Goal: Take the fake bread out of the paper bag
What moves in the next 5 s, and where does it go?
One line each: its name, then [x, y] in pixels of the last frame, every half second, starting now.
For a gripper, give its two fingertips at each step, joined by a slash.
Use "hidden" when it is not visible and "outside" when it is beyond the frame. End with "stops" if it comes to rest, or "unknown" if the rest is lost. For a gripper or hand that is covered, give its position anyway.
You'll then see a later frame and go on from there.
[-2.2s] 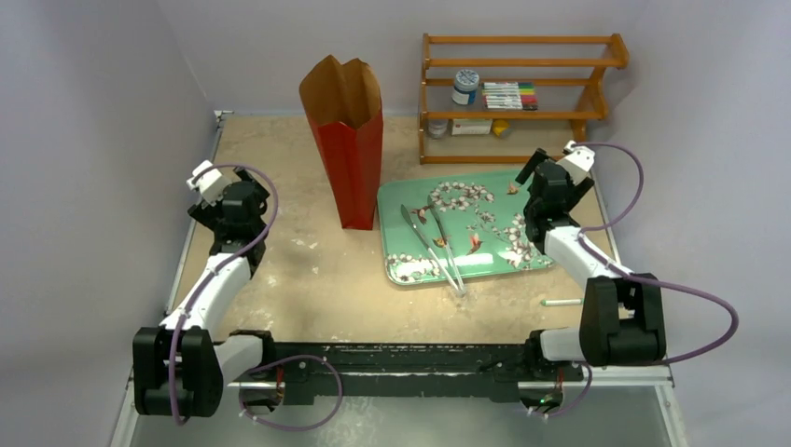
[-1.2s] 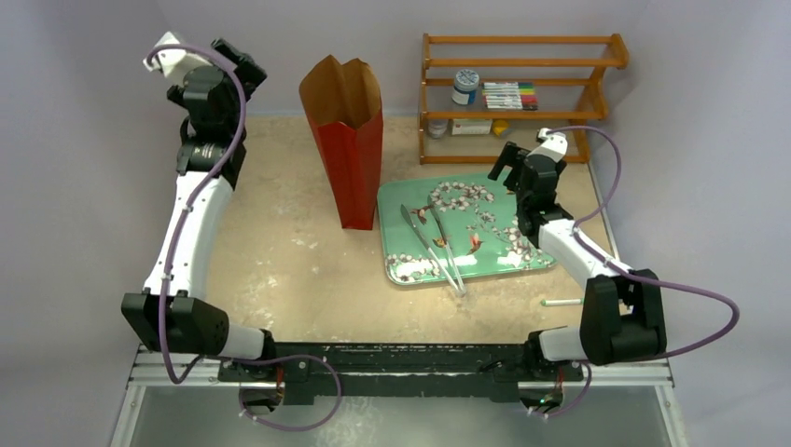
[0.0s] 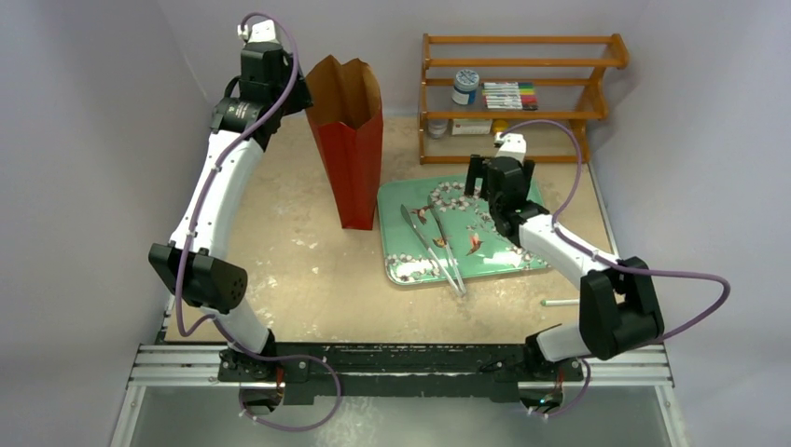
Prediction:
red paper bag: [346, 138] [340, 138] [310, 128] [283, 134] [285, 152] [295, 164] [292, 181] [285, 195] [281, 197] [281, 200] [276, 205]
metal tongs: [438, 246] [438, 246] [438, 246] [438, 246] [434, 248] [428, 252] [426, 254] [425, 254] [416, 253] [394, 259] [372, 262]
robot's left gripper: [290, 98]/[307, 93] [295, 94]/[296, 94] [271, 70]/[272, 70] [257, 90]/[258, 89] [264, 115]/[265, 115] [287, 134]/[288, 133] [317, 165]/[318, 165] [313, 174]/[313, 173] [312, 180]/[313, 180] [313, 186]/[314, 185] [310, 193]/[311, 192]
robot's right gripper: [474, 177]/[510, 180] [430, 212]/[465, 206] [421, 233]/[455, 226] [422, 240]/[455, 233] [421, 248]/[449, 243] [419, 256]/[439, 253] [421, 263]/[434, 260] [420, 255]/[431, 252] [410, 259]/[421, 254] [388, 268]/[398, 261] [361, 266]/[371, 259]

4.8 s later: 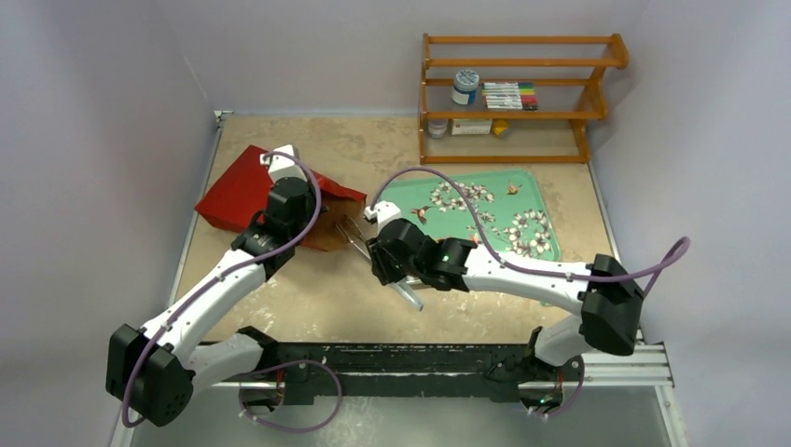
red paper bag: [281, 201] [267, 213] [258, 219] [255, 223] [255, 225] [252, 227] [252, 228] [251, 229] [252, 228] [257, 224] [261, 221]
metal tongs: [381, 263] [354, 260] [335, 257] [336, 241] [324, 241] [318, 238] [316, 236] [312, 235] [318, 236] [339, 240] [370, 243]
robot's left gripper: [316, 190]/[316, 190] [300, 196]/[301, 195] [295, 208]/[296, 208] [296, 220]/[297, 219] [300, 223]/[301, 223] [302, 227]/[303, 227] [304, 228]/[305, 228] [305, 229]/[306, 229] [308, 229]/[309, 229] [304, 213]/[305, 213] [313, 203]/[314, 203]
robot's right gripper: [375, 269]/[385, 263] [343, 266]/[354, 257] [331, 264]/[342, 254] [334, 244]/[345, 236] [327, 247]/[337, 239] [321, 241]/[332, 233] [317, 236]/[329, 228] [313, 239]/[325, 230] [310, 233]/[313, 230] [334, 242]/[338, 240] [368, 254]/[372, 251]

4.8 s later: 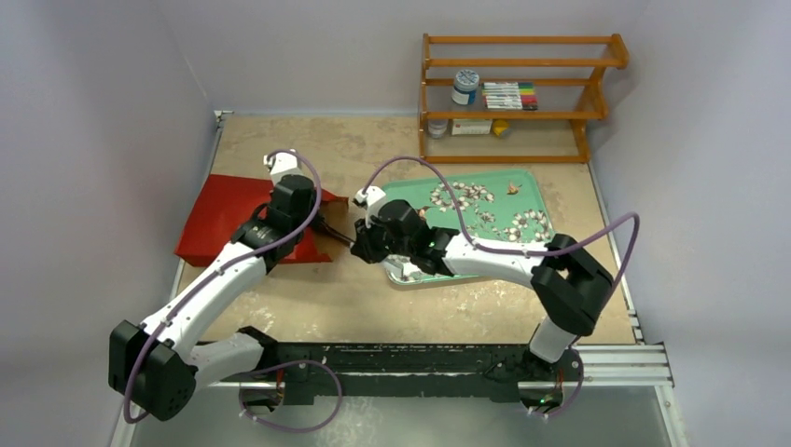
red paper bag: [260, 221] [263, 220] [267, 220] [270, 219] [272, 219] [276, 219] stops
metal tongs: [356, 246] [391, 239] [425, 233] [444, 236] [457, 244] [455, 258] [455, 273] [445, 256] [437, 245] [434, 239] [432, 231]
long bread loaf: hidden hidden [403, 180] [414, 191] [430, 206] [410, 223] [409, 245] [410, 237] stops
robot's left gripper: [311, 205]/[312, 204] [316, 199]/[317, 199] [324, 201]/[325, 201] [330, 203]/[331, 202] [331, 200]/[332, 200] [334, 199]/[335, 198] stops
robot's right gripper: [353, 249]/[357, 246] [388, 242]/[392, 240] [424, 234]/[429, 233] [447, 216]/[452, 216] [452, 238]/[458, 237] [448, 254]/[453, 253] [448, 270]/[454, 269] [434, 259]/[439, 258] [431, 245]/[437, 244] [430, 242]/[436, 241] [427, 232]/[436, 230]

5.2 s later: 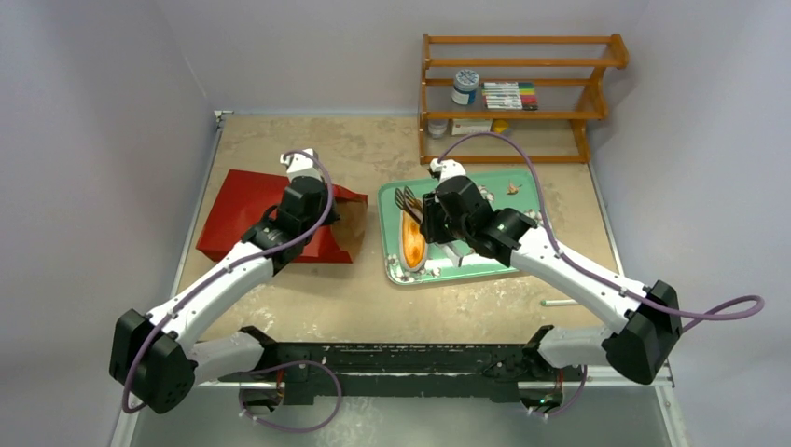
red paper bag: [281, 219] [276, 226] [272, 227] [268, 229] [266, 230] [269, 231] [272, 233] [273, 234] [272, 231] [268, 226] [267, 222]
metal tongs: [431, 227] [387, 258] [376, 266] [364, 275] [356, 282] [351, 274] [347, 265] [340, 262] [346, 260] [370, 268] [402, 265]
robot's left gripper: [333, 202]/[334, 202] [326, 218]/[327, 218] [311, 221]/[312, 221] [312, 224]/[313, 224] [315, 228]/[316, 228] [320, 231]/[321, 231] [327, 231]/[328, 231] [329, 236]/[330, 236] [327, 235]/[328, 234] [321, 215]/[321, 215] [322, 210]/[322, 210]
robot's right gripper: [422, 228]/[432, 226] [381, 261]/[389, 255] [371, 273]/[380, 266] [355, 281]/[364, 273] [350, 287]/[361, 279] [353, 277]/[364, 272] [347, 274]/[358, 270] [337, 266]/[347, 263] [339, 264]/[341, 263] [365, 269]/[369, 267] [395, 267]/[399, 266]

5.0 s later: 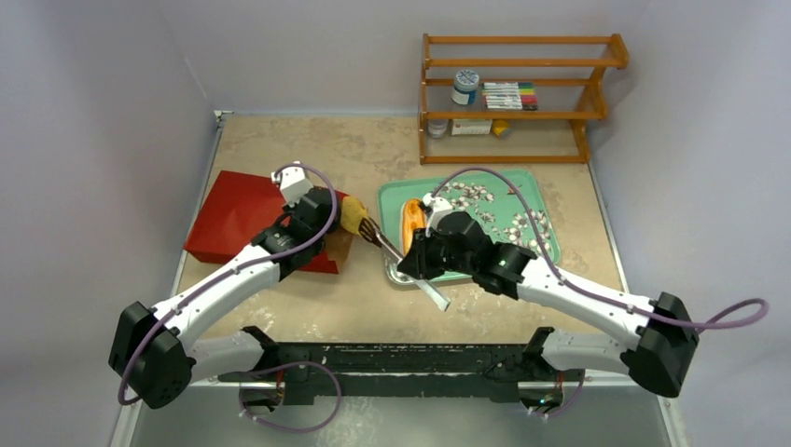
red paper bag: [267, 222] [268, 220] [275, 220] [280, 219] [281, 219] [281, 219] [281, 219] [280, 219] [272, 228] [257, 240] [245, 250]
metal tongs: [404, 264] [439, 248] [454, 254] [457, 269] [459, 276] [463, 278] [466, 276] [448, 261] [397, 268] [372, 279] [351, 289]
round bread slice: [353, 215] [408, 189] [435, 193] [440, 217] [444, 224] stops
robot's left gripper: [322, 210]/[323, 209] [322, 207]/[323, 207] [335, 207]/[335, 206] [339, 205]/[340, 205] [339, 205]/[340, 205] [339, 205]/[340, 205] [339, 205]/[340, 205] [333, 205]/[334, 205] [312, 218]/[312, 218] [296, 239]/[297, 239] [289, 244]/[289, 243]
robot's right gripper: [401, 266]/[405, 264] [435, 249]/[440, 248] [452, 254]/[457, 255] [450, 273]/[463, 275] [449, 274]/[463, 277] [455, 278]/[469, 282] [458, 275]/[472, 278] [442, 259]/[455, 260] [390, 271]/[401, 267] [357, 282]/[368, 276] [348, 297]/[358, 292]

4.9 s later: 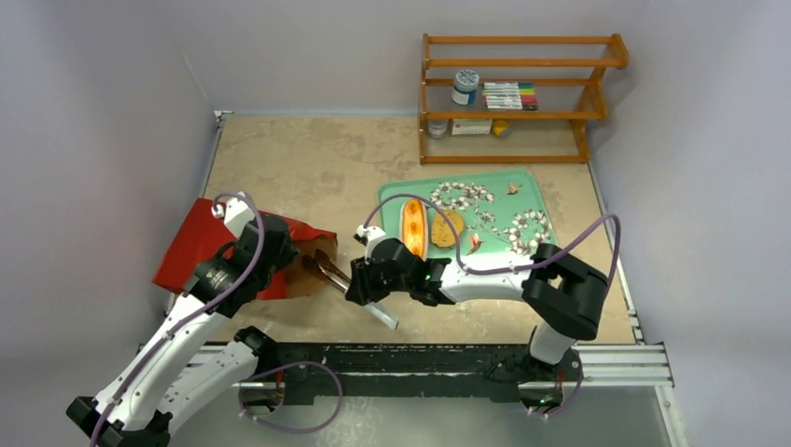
red paper bag: [243, 251] [263, 242] [291, 225] [300, 221] stops
metal tongs: [351, 289] [359, 289] [374, 280] [375, 278] [365, 277] stops
robot's left gripper: [288, 245]/[289, 244] [335, 226]/[336, 225] [374, 220]/[375, 220] [309, 217]/[313, 216] [279, 237]/[284, 233] [251, 260]/[259, 244] [249, 263]/[252, 247] [250, 246]/[255, 233] [250, 255]/[254, 246] [250, 244]/[251, 243] [248, 234]/[248, 233]
robot's right gripper: [347, 296]/[357, 290] [354, 290]/[364, 285] [375, 281]/[384, 278] [365, 281]/[374, 277] [356, 281]/[364, 276] stops

